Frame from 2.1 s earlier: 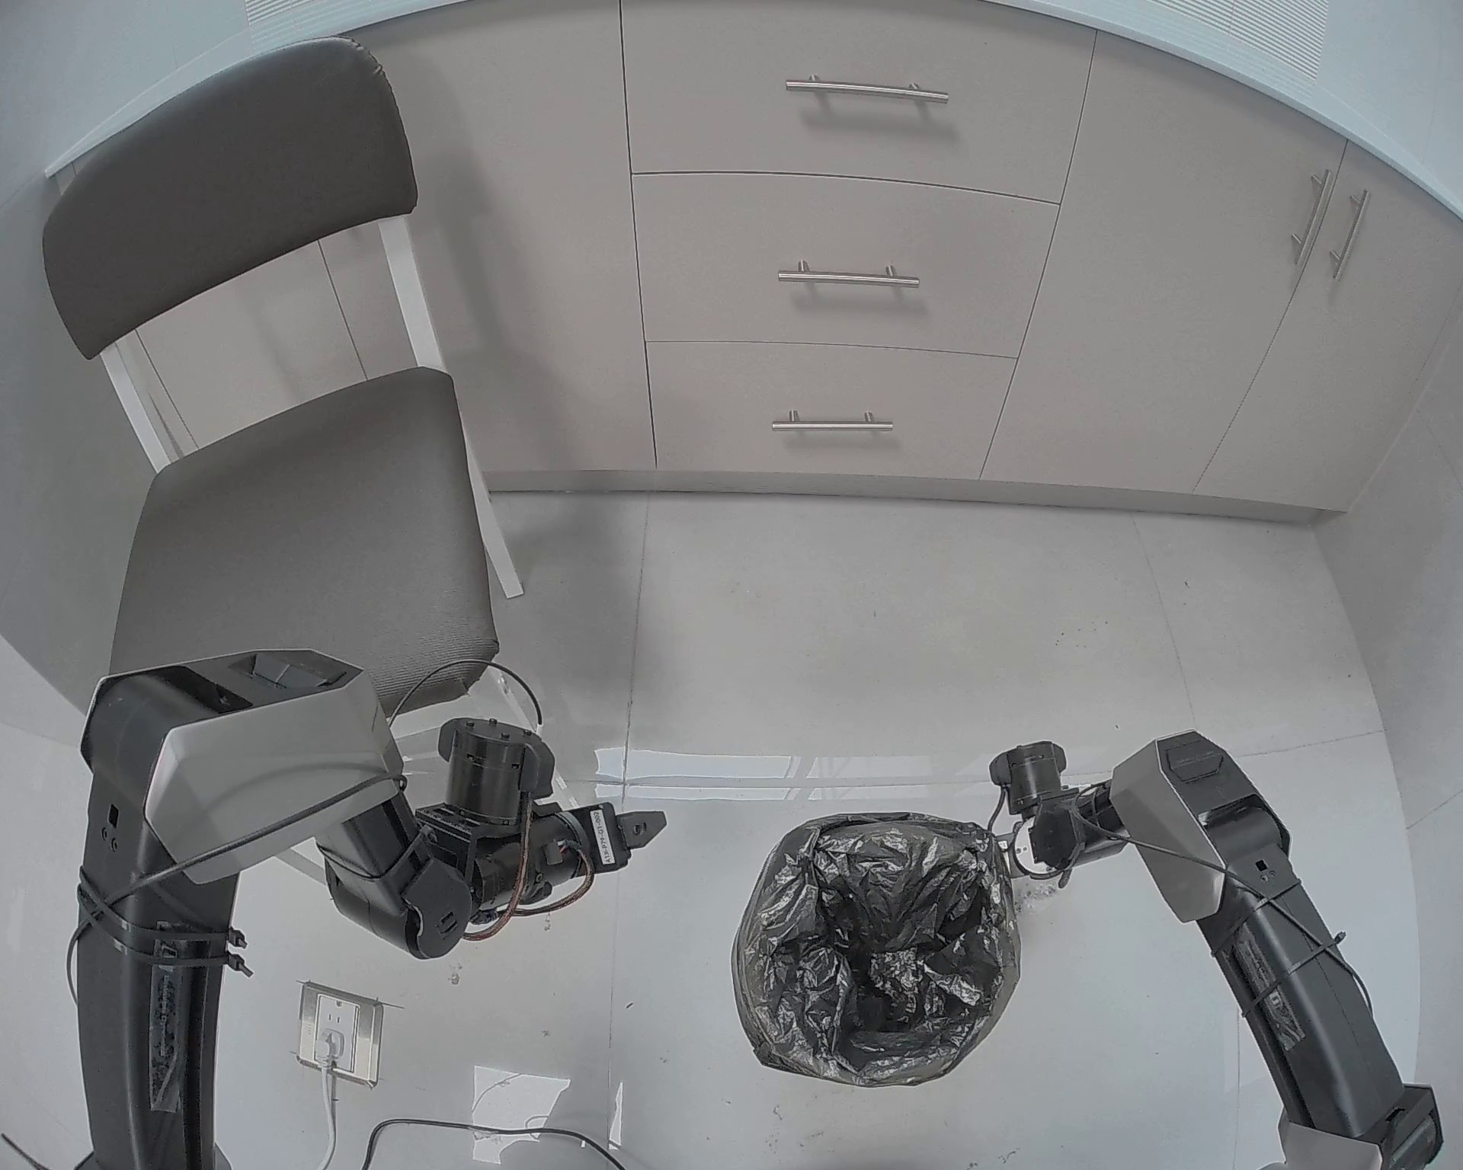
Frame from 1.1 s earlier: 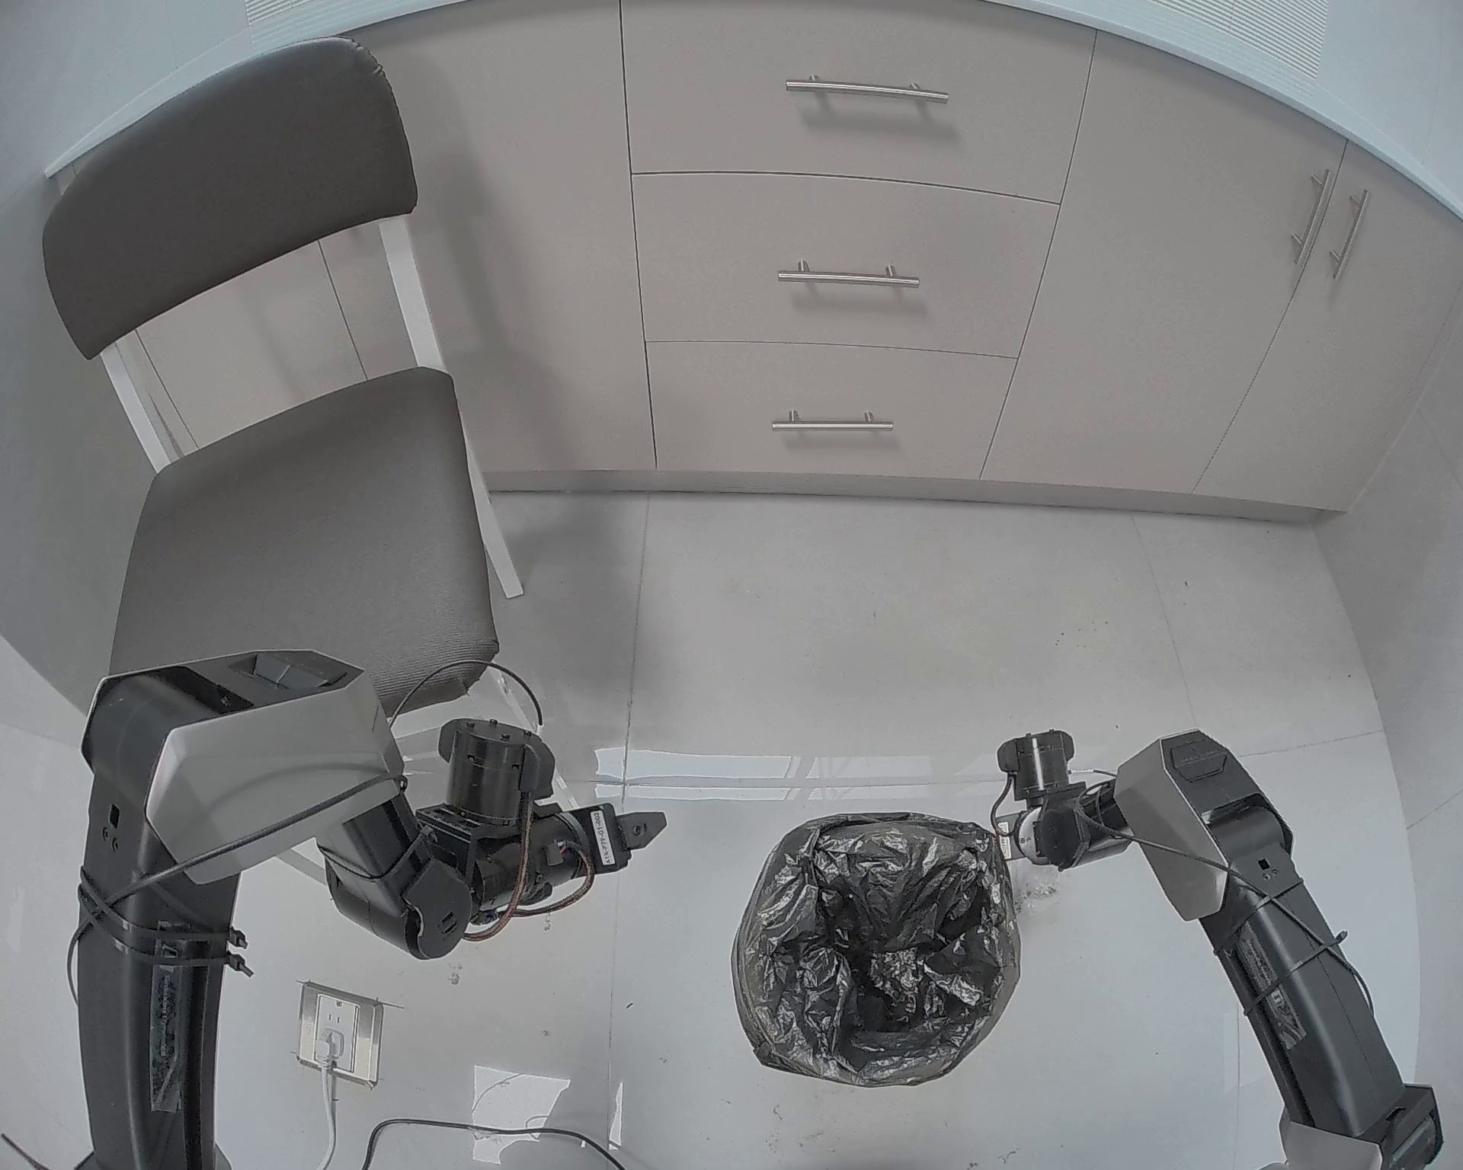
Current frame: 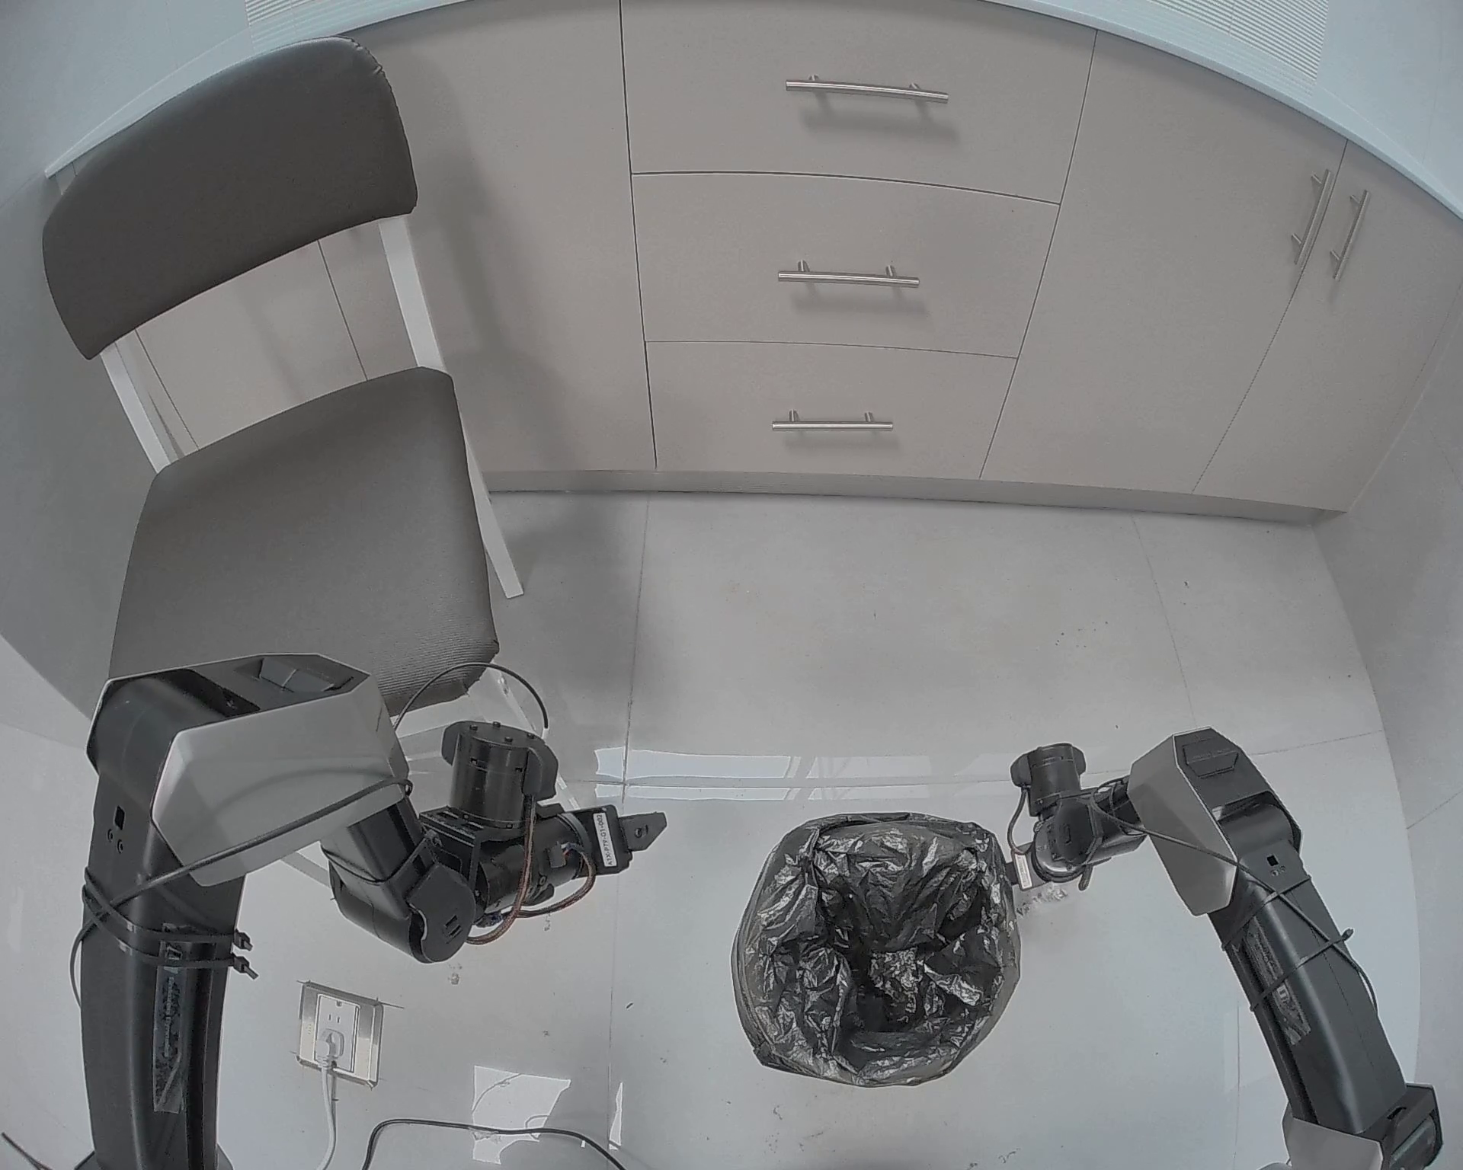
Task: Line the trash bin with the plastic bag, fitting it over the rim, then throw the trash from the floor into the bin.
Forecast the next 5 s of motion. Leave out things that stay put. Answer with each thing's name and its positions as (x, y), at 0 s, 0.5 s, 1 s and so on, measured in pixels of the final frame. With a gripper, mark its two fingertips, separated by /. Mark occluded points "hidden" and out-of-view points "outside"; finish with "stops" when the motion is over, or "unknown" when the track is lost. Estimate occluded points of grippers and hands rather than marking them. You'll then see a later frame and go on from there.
crumpled white trash: (1045, 871) (1045, 873) (1045, 876) (1045, 877) (1045, 877) (1047, 878) (1067, 858) (1109, 748) (1143, 642) (1072, 706) (1001, 769)
robot's left gripper: (569, 834)/(661, 821) (569, 833)/(662, 821) (565, 829)/(657, 817) (564, 827)/(656, 814) (591, 801)/(695, 787) (444, 632)/(587, 640) (46, 617)/(160, 632) outside outside/(6, 874) outside/(72, 976) (21, 977)/(112, 997)
robot's right gripper: (1027, 872)/(1099, 846) (1029, 891)/(1100, 863) (1015, 886)/(1088, 864) (1038, 872)/(1059, 866) (1040, 870)/(1057, 866) (1048, 878)/(1065, 873) (1063, 879)/(1080, 873) (1101, 731)/(1119, 725) (1132, 612)/(1153, 603) (1058, 550)/(1084, 534) (916, 638)/(945, 617)

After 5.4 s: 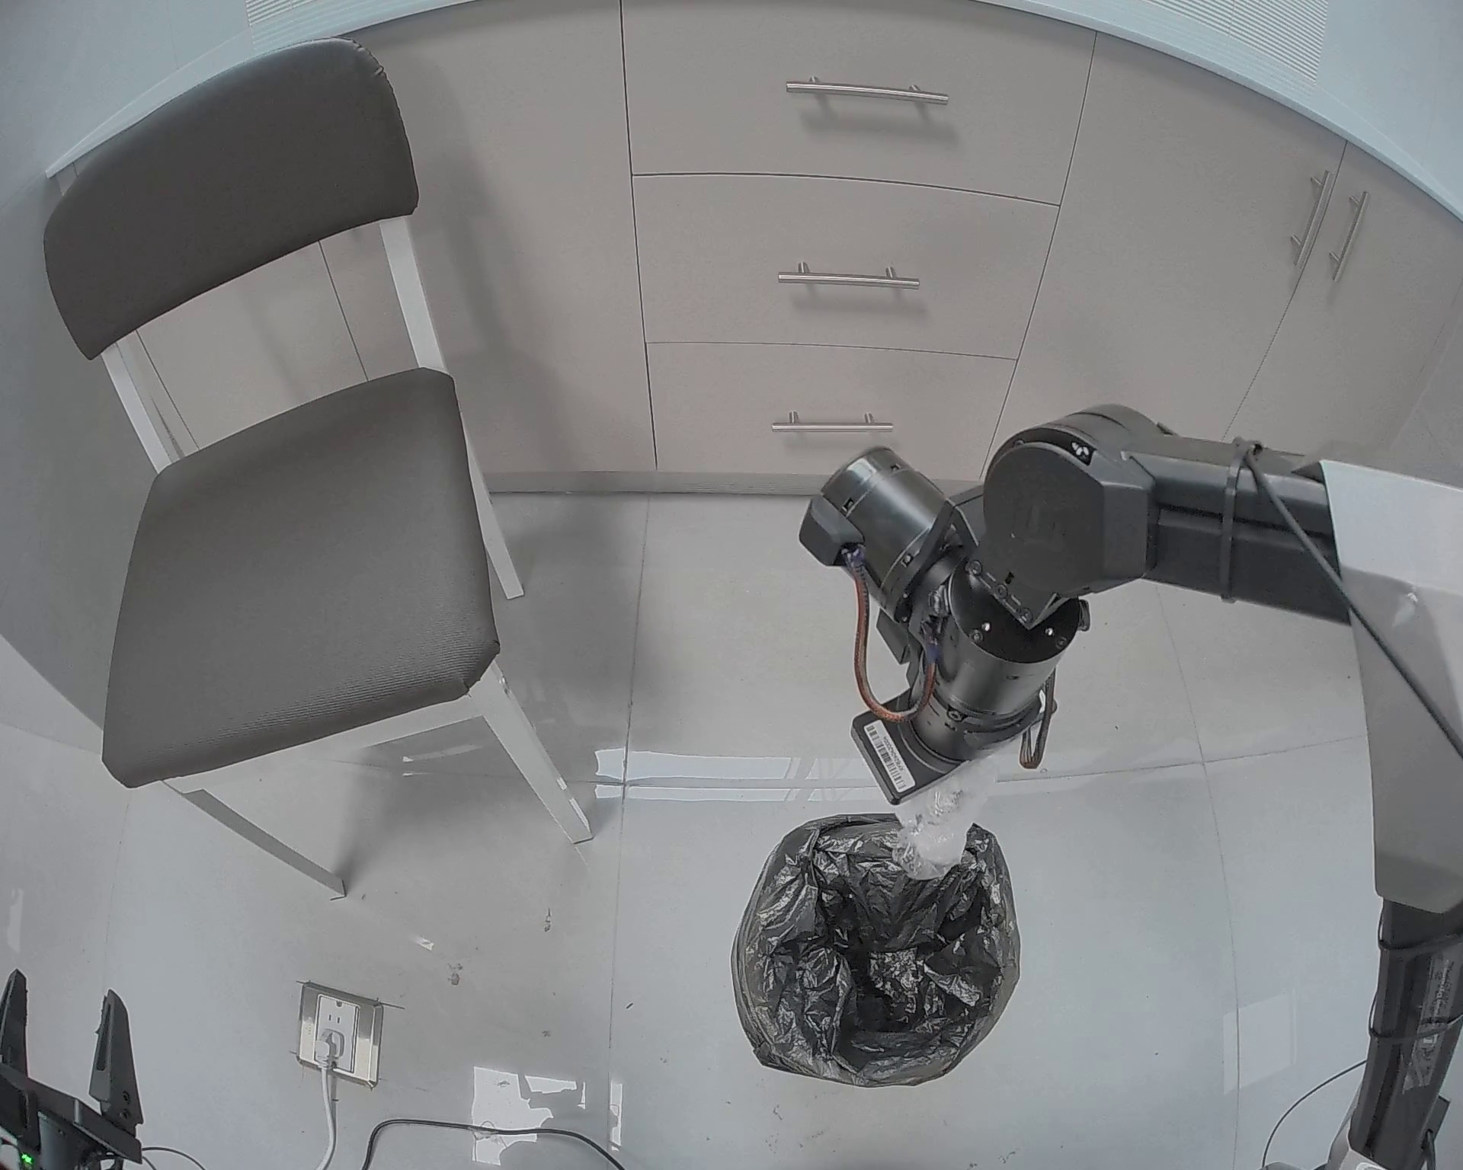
crumpled white trash: (944, 820) (925, 874) (909, 919) (905, 928) hidden hidden hidden hidden hidden hidden hidden
robot's right gripper: (921, 772)/(949, 756) (899, 852)/(926, 838) (885, 888)/(911, 872) (883, 895)/(909, 879) (837, 920)/(948, 852) (835, 916)/(948, 851) (844, 914)/(956, 846) (867, 909)/(931, 872) (927, 829)/(932, 827) (1209, 641)/(1214, 637) outside

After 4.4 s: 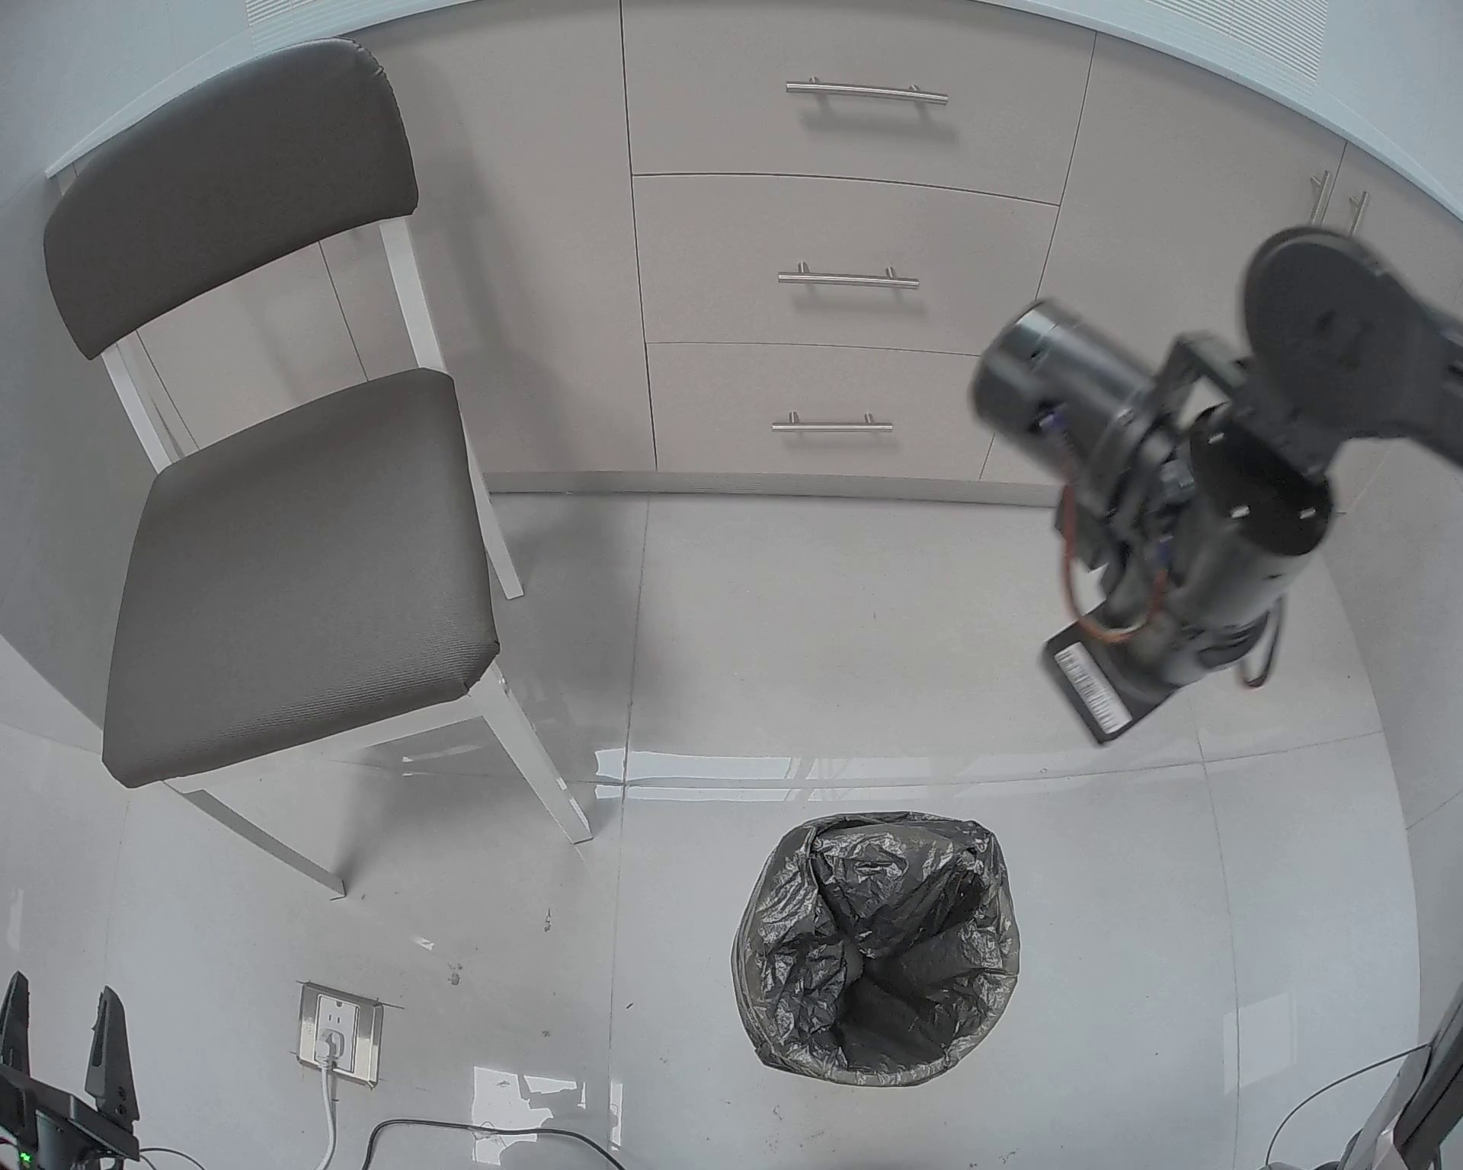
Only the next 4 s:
robot's left gripper: (25, 981)/(110, 994) (24, 981)/(109, 994) (23, 980)/(108, 993) (25, 978)/(116, 998) (63, 980)/(168, 1036) stops
robot's right gripper: (1118, 691)/(1123, 688) outside outside outside outside outside outside outside (1370, 991)/(1448, 938)

